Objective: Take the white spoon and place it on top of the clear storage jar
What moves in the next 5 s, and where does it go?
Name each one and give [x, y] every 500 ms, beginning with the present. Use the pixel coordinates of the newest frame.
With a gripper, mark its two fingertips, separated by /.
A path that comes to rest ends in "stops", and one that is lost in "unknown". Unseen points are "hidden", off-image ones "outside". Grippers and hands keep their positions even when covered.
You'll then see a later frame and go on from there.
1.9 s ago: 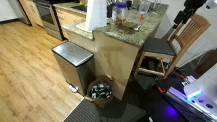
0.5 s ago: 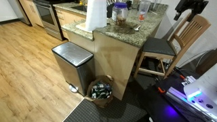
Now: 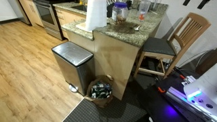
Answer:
gripper: [198, 8]/[185, 5] [175, 26]/[162, 24] [158, 28]/[146, 25] [153, 26]/[144, 21] [150, 26]/[141, 21] [148, 28]/[140, 23] [146, 29]/[138, 25] [146, 30]/[138, 25] [144, 29]/[136, 25] [146, 31]/[137, 27] [145, 28]/[137, 24]

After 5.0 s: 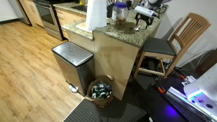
white plastic spoon: [137, 28] [137, 28] [137, 28] [137, 28] [136, 28] [144, 25] [151, 11] hidden hidden hidden hidden
gripper: [145, 28]/[137, 24] [146, 26]/[137, 22] [144, 30]/[136, 27] [141, 29]/[136, 27] [137, 28]/[137, 28] [145, 25]/[145, 25] [152, 9]/[152, 8] outside outside outside outside

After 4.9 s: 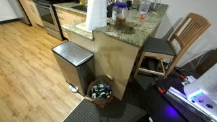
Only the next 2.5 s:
gripper: outside outside outside [121, 0]/[121, 0] outside [122, 2]/[121, 2]

